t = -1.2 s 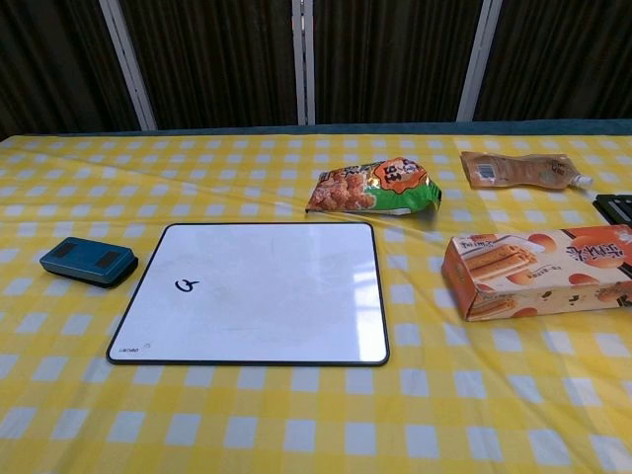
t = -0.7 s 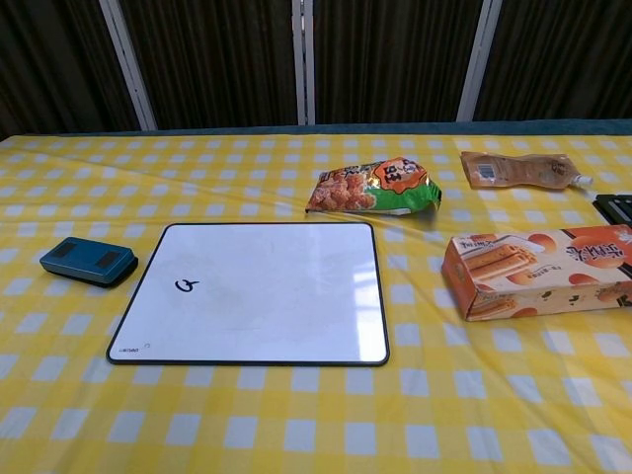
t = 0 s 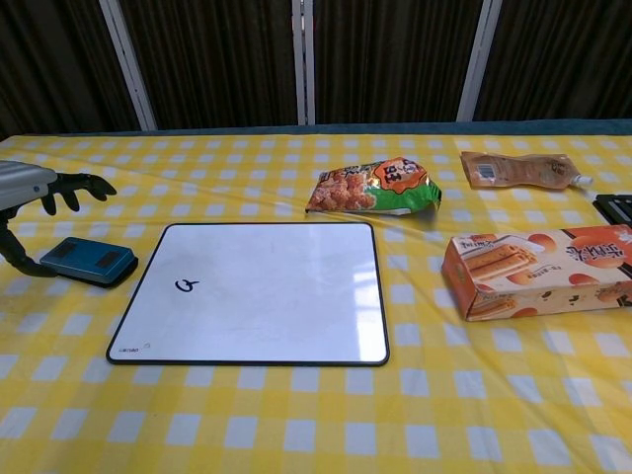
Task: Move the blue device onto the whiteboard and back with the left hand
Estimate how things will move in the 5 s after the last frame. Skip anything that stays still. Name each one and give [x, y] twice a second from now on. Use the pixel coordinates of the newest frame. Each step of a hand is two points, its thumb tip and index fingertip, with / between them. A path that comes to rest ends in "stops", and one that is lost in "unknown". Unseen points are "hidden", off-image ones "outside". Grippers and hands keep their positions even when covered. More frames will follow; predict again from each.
blue whiteboard eraser: [89, 262] [89, 262] [88, 262] [114, 246] [188, 260] [226, 290] [238, 309] [209, 289] [230, 304] [220, 299] [198, 285]
left robot hand: [55, 274]/[115, 194] [78, 281]/[134, 218] [80, 280]/[117, 238] [106, 262]/[130, 226] [180, 277]/[201, 240] [217, 308]/[239, 269] [231, 327]/[253, 288] [205, 305]/[224, 269] [224, 322]/[245, 285] [217, 317]/[236, 280] [199, 302]/[217, 266]

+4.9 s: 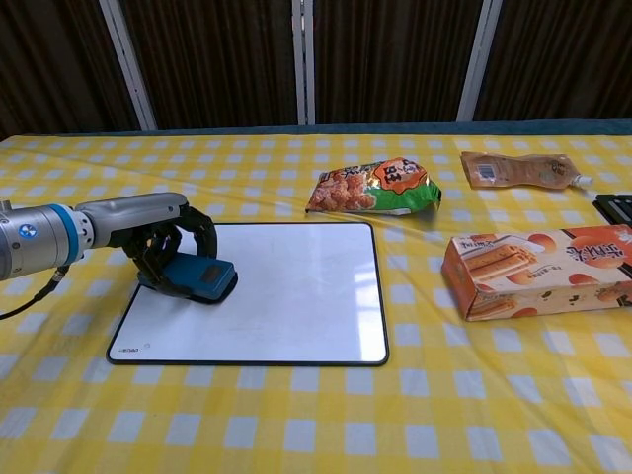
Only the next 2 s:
blue whiteboard eraser: [188, 276] [240, 320] [217, 308] [156, 254] [67, 230]
left robot hand: [192, 292]/[207, 258] [230, 340]/[257, 301] [212, 327]/[234, 289] [150, 271]/[171, 236] [61, 247]/[85, 211]

